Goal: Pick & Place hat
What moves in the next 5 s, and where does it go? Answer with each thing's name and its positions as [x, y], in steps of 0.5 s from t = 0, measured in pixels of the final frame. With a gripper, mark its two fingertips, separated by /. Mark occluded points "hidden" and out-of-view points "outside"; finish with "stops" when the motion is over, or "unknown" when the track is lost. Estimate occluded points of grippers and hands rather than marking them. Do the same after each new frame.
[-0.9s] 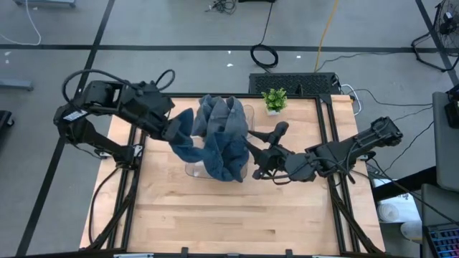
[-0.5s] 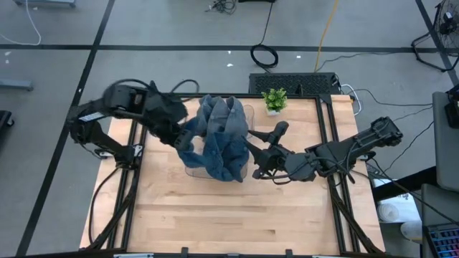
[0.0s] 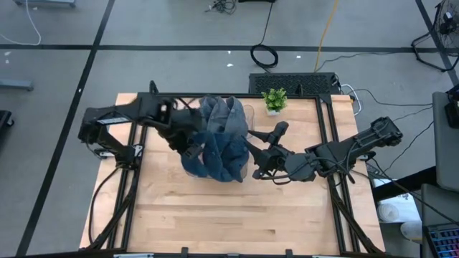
robot's left gripper: [189, 153]/[189, 153] [198, 161]/[198, 161] [196, 165]/[196, 165] [206, 157]/[207, 158] [206, 155]/[214, 159] [199, 139]/[203, 146] [173, 115]/[176, 119] [163, 112]/[162, 122] [164, 121]/[161, 133] [172, 138]/[168, 148] [180, 140]/[177, 150]
robot's right gripper: [245, 141]/[249, 131] [245, 141]/[249, 131] [245, 141]/[249, 131] [245, 141]/[249, 132] [244, 141]/[249, 132] [242, 148]/[246, 137] [245, 155]/[249, 144] [241, 176]/[242, 165] [262, 182]/[261, 172] [278, 180]/[275, 170] [283, 177]/[280, 168]

